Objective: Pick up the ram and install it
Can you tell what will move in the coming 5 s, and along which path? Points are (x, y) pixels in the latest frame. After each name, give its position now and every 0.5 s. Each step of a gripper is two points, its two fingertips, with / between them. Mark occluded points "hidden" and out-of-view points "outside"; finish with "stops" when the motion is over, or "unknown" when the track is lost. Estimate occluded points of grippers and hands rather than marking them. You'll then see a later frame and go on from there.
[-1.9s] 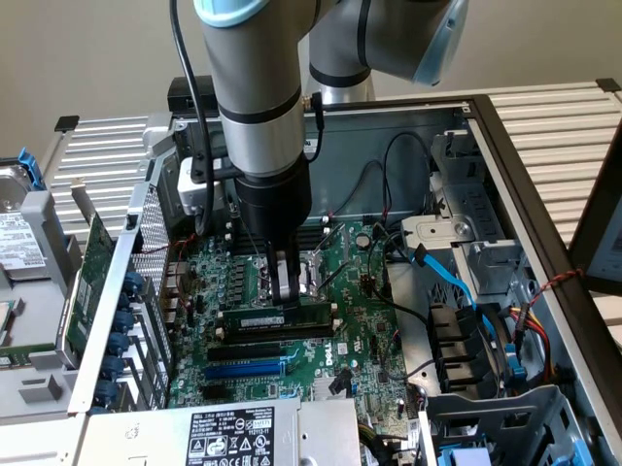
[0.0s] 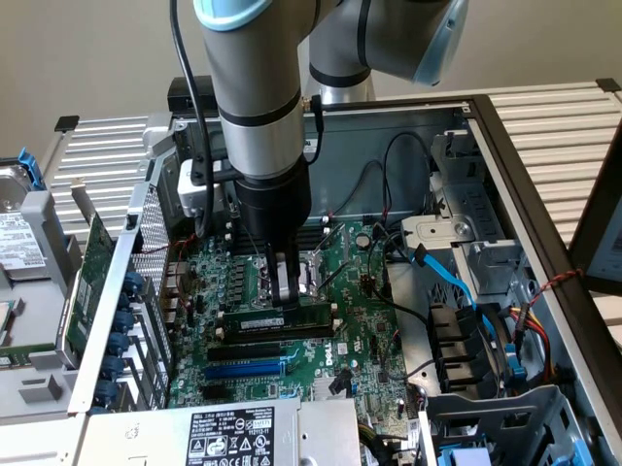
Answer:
black robot gripper: (291, 321)/(290, 317) (291, 322)/(290, 318) (291, 322)/(290, 318) (291, 322)/(290, 318) (291, 322)/(290, 318) (291, 323)/(290, 318) (291, 325)/(290, 316) (290, 323)/(289, 313) (290, 320)/(289, 310) (289, 316)/(288, 307) (287, 310)/(286, 300)

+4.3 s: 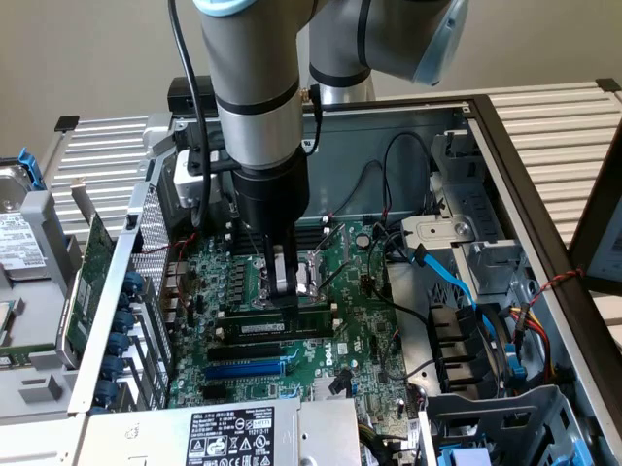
black robot gripper: (290, 318)/(289, 309) (287, 313)/(286, 303) (286, 309)/(285, 300) (284, 309)/(283, 299) (282, 307)/(281, 298) (281, 306)/(280, 297) (281, 303)/(280, 299) (279, 304)/(279, 300) (279, 307)/(279, 303) (279, 310)/(279, 306) (279, 312)/(279, 308)

